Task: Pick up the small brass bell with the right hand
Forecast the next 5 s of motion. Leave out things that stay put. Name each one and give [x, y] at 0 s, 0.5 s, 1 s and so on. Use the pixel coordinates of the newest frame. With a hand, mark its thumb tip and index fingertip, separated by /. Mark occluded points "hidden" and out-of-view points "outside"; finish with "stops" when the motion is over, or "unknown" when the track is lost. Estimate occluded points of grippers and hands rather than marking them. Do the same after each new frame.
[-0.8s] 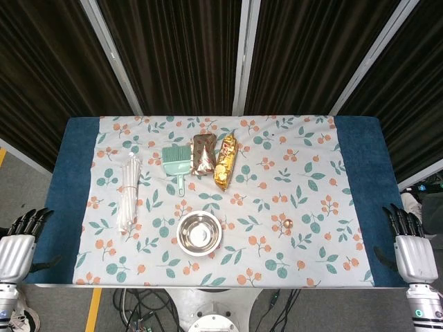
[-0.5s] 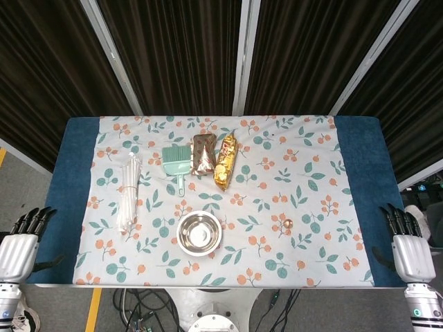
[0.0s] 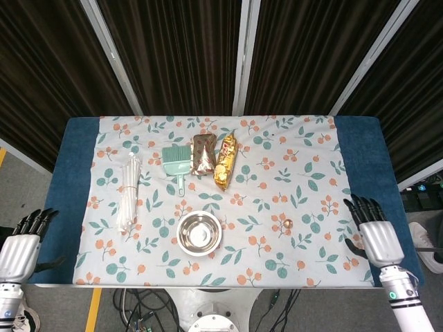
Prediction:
small brass bell: [288, 223] [288, 223] [288, 223] [288, 223] [288, 223] [289, 223] [289, 223] [290, 221] [294, 212] [300, 211] [295, 215]
left robot hand: [65, 259]/[59, 211] [67, 260]/[62, 213] [68, 261]/[63, 214] [69, 261]/[64, 215] stops
right robot hand: [346, 239]/[344, 199] [297, 231]/[281, 196] [290, 229]/[278, 206] [289, 226]/[282, 212] [289, 224]/[285, 216] [289, 223]/[286, 218] [289, 223]/[287, 219] [290, 221]/[288, 217] [298, 213]/[296, 209] [302, 212]/[300, 208] [298, 216]/[296, 212]

